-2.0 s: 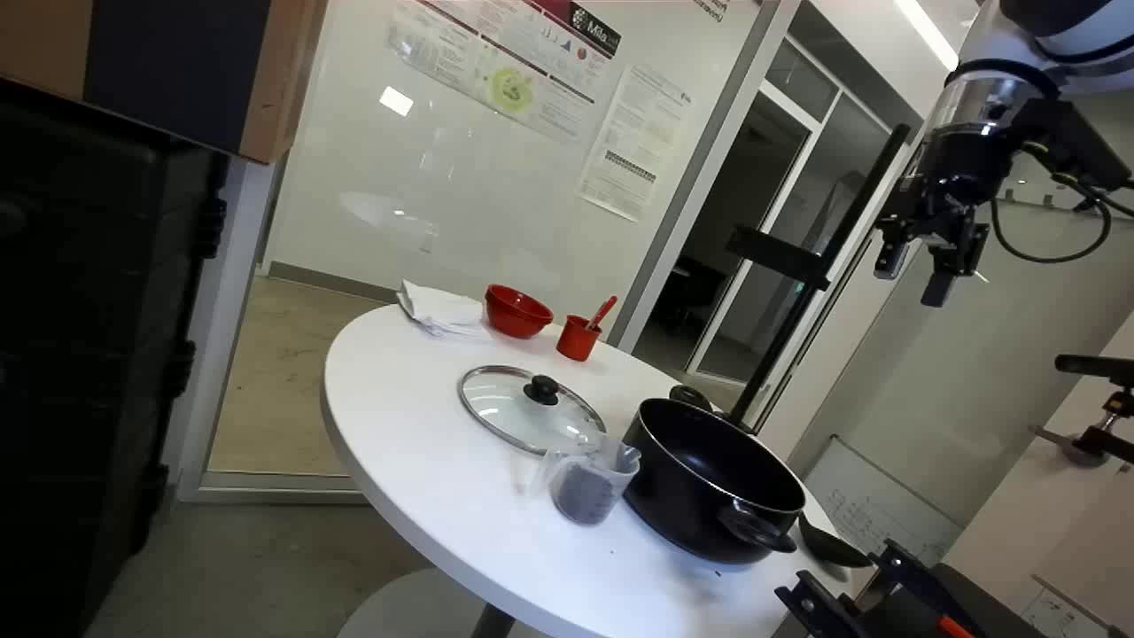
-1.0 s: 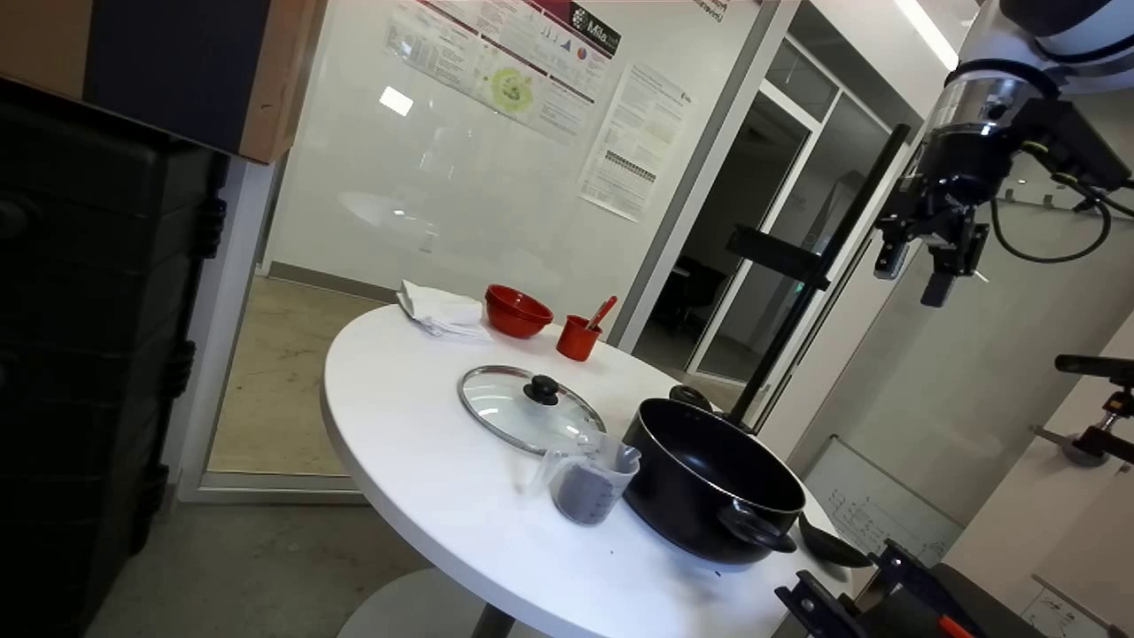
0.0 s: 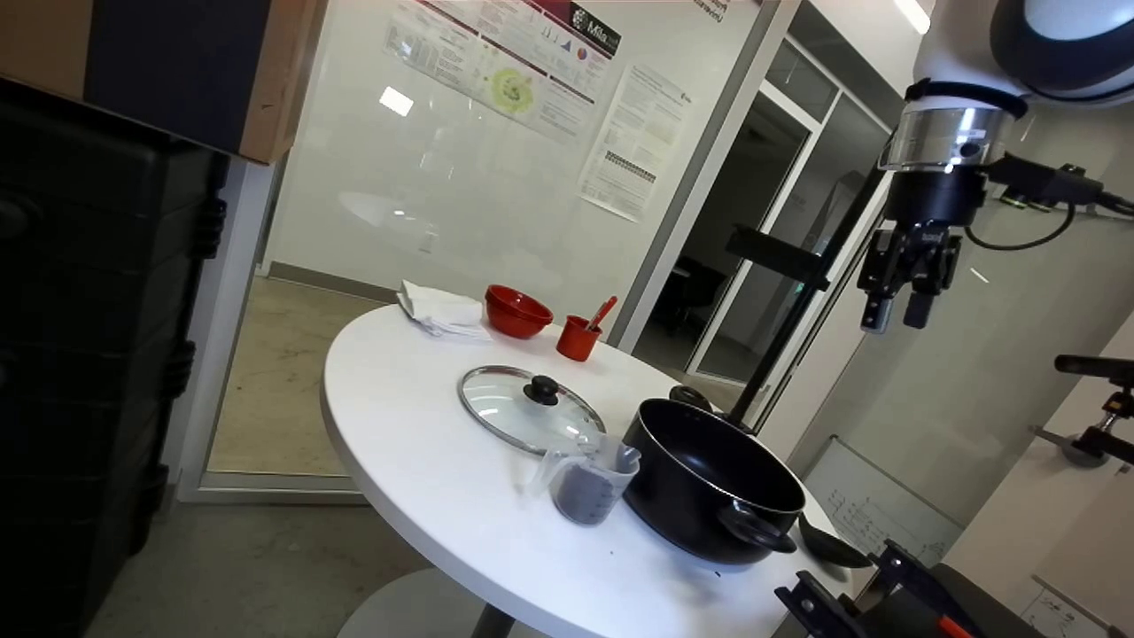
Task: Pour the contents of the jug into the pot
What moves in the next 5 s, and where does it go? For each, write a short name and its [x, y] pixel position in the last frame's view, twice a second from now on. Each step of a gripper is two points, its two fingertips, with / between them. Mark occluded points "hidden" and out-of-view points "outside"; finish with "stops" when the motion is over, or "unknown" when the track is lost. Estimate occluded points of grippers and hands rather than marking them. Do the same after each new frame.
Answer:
gripper: [910, 324]/[870, 332] [824, 337]/[760, 310] [797, 339]/[728, 301] [789, 333]/[717, 280] [695, 314]/[639, 249] [617, 293]/[581, 224] [653, 357]/[617, 299] [663, 384]/[627, 329] [649, 419]/[607, 360] [587, 423]/[548, 357] [567, 408]/[551, 352]

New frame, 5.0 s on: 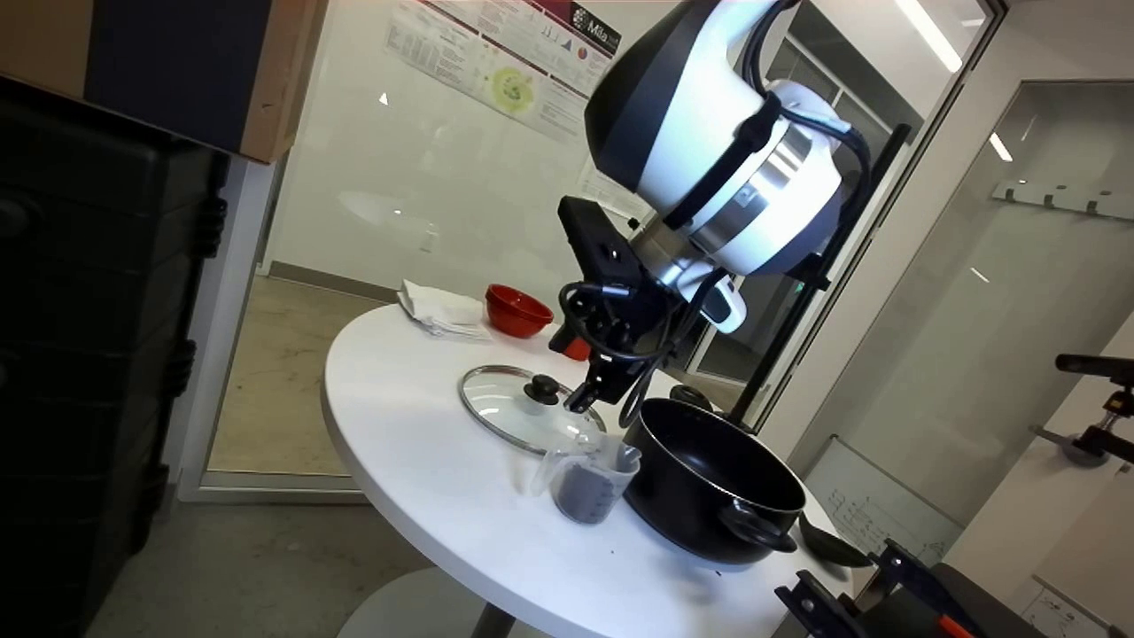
gripper: [567, 408]/[551, 352] [571, 424]/[557, 369] [592, 457]/[573, 400] [607, 498]/[581, 438] [599, 499]/[570, 437] [579, 472]/[549, 408] [608, 474]/[569, 418] [623, 456]/[578, 407] [617, 455]/[567, 409] [610, 457]/[560, 413] [607, 474]/[555, 432]

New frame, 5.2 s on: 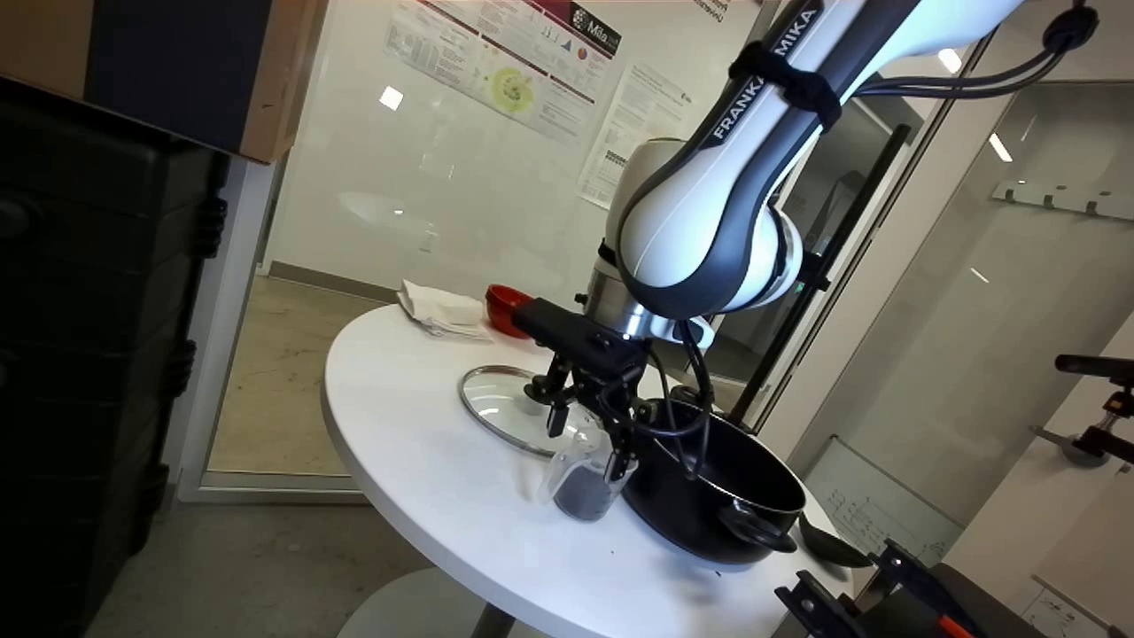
clear plastic measuring jug: [588, 475] [588, 475] [584, 476] [580, 477] [579, 477] [580, 470] [595, 440] [641, 386] [686, 333] [706, 330] [688, 360]
gripper: [606, 479]/[554, 437] [584, 493]/[553, 469] [564, 488]/[561, 485] [574, 492]/[546, 471] [581, 489]/[536, 454] [564, 478]/[548, 464] [569, 419]/[554, 404] [600, 271]/[586, 256] [678, 260]/[665, 250] [710, 298]/[695, 291] [693, 327]/[675, 321]

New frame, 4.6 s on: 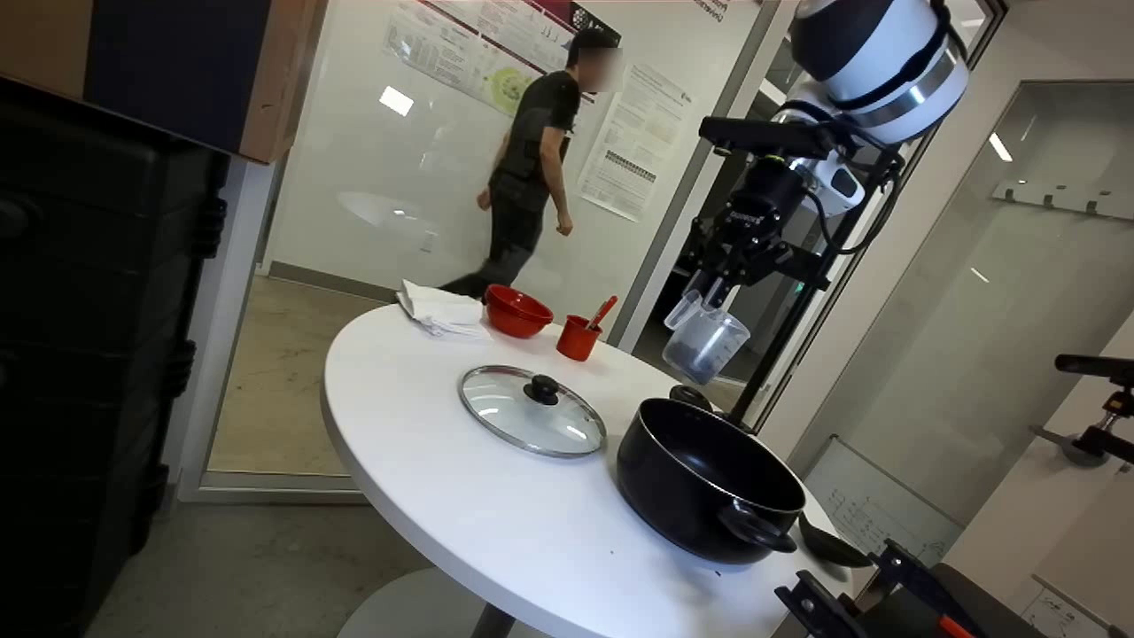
clear plastic measuring jug: [703, 340] [688, 362] [726, 346] [700, 331] [679, 326] [682, 323] [682, 327] [701, 323] [713, 307] [721, 297] [733, 297]
gripper: [706, 309]/[690, 302] [699, 323]/[681, 318] [745, 302]/[725, 300] [731, 293]/[713, 293] [702, 290]/[685, 291] [702, 287]/[685, 290] [699, 297]/[682, 300] [712, 289]/[694, 293] [717, 273]/[699, 280] [717, 263]/[700, 272] [729, 271]/[714, 282]

